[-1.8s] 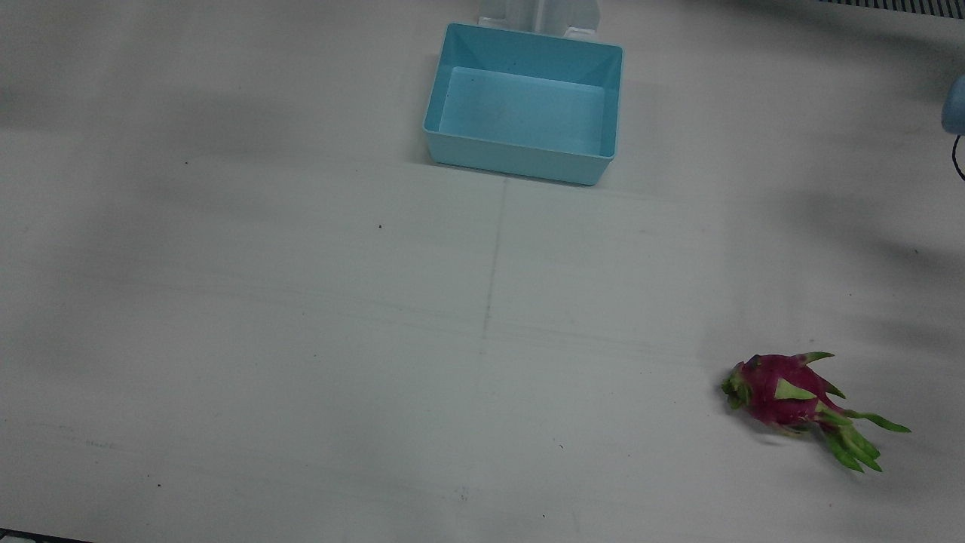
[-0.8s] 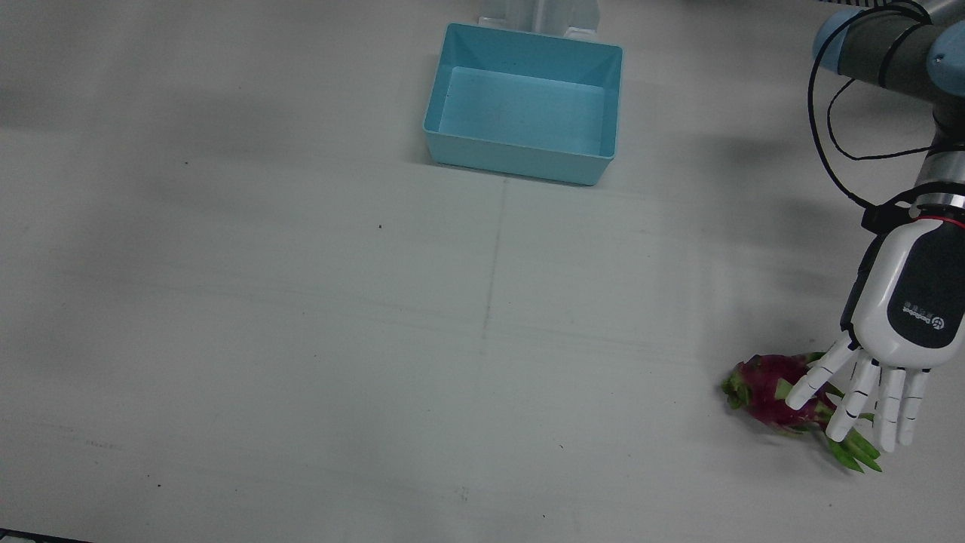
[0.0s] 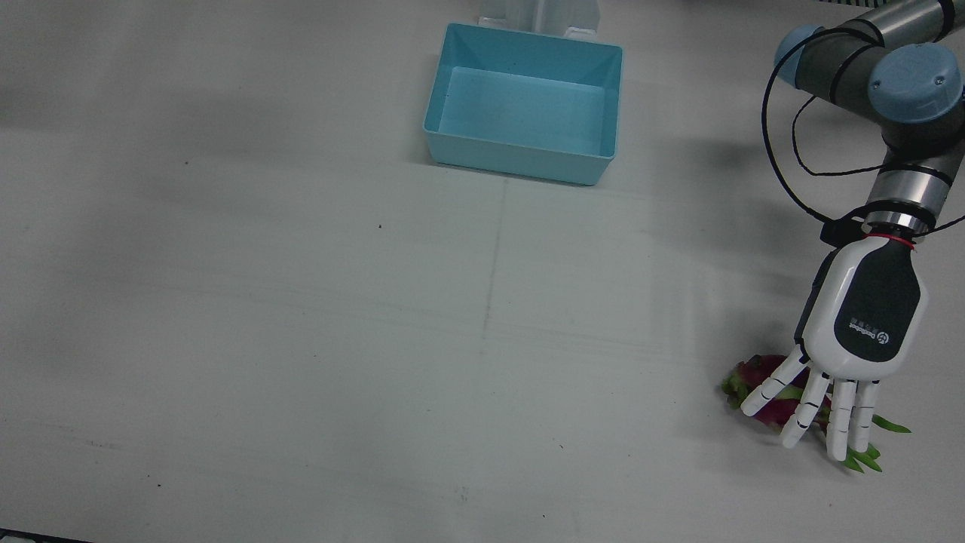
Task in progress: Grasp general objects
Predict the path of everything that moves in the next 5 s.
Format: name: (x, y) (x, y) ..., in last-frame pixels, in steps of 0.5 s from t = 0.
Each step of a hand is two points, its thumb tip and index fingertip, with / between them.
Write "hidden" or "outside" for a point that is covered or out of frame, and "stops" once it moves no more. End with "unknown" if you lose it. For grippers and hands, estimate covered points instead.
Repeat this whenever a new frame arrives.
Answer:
pink dragon fruit with green leaves: (798, 401) (798, 402) (798, 402) (798, 403) (798, 403) (798, 404) (798, 403) (799, 399) (800, 393) (765, 356) (672, 271)
white five-fingered robot hand: (810, 347)/(746, 410) (800, 353)/(742, 410) (790, 358)/(738, 410) (781, 364)/(735, 410) (783, 365)/(741, 406) (784, 363)/(747, 402) (786, 361)/(749, 395) (786, 356)/(753, 384) (787, 349)/(756, 377) (755, 313)/(724, 336) (672, 230)/(636, 242)

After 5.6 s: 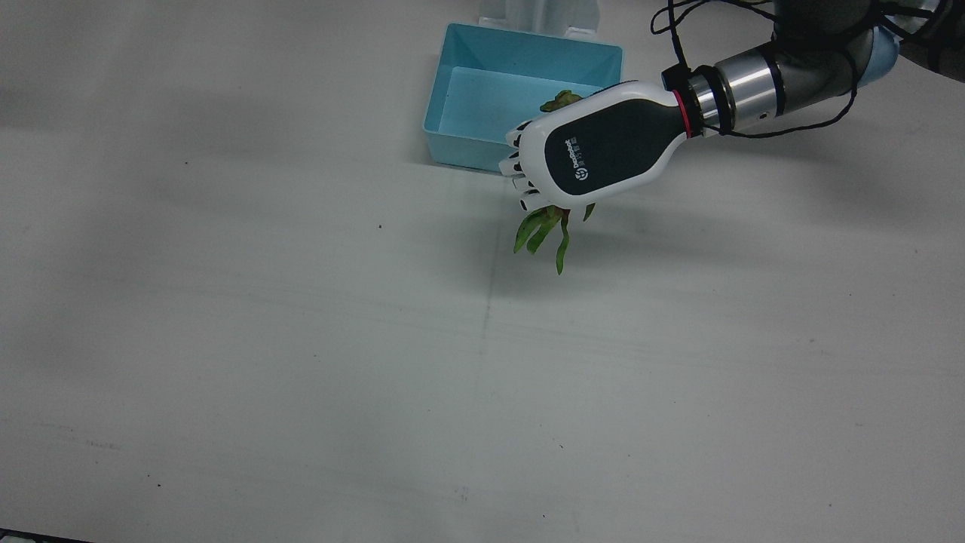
pink dragon fruit with green leaves: (558, 166) (548, 116) (538, 67) (529, 17) (532, 35) (536, 61) (540, 86) (544, 92) stops
white five-fingered robot hand: (570, 127)/(526, 125) (564, 87)/(519, 85) (558, 47)/(513, 45) (553, 7)/(506, 4) (554, 9)/(513, 0) (556, 15)/(523, 0) (559, 21)/(532, 0) (626, 128)/(594, 118) (714, 257)/(678, 265) (833, 341)/(824, 376) (929, 409)/(942, 465)

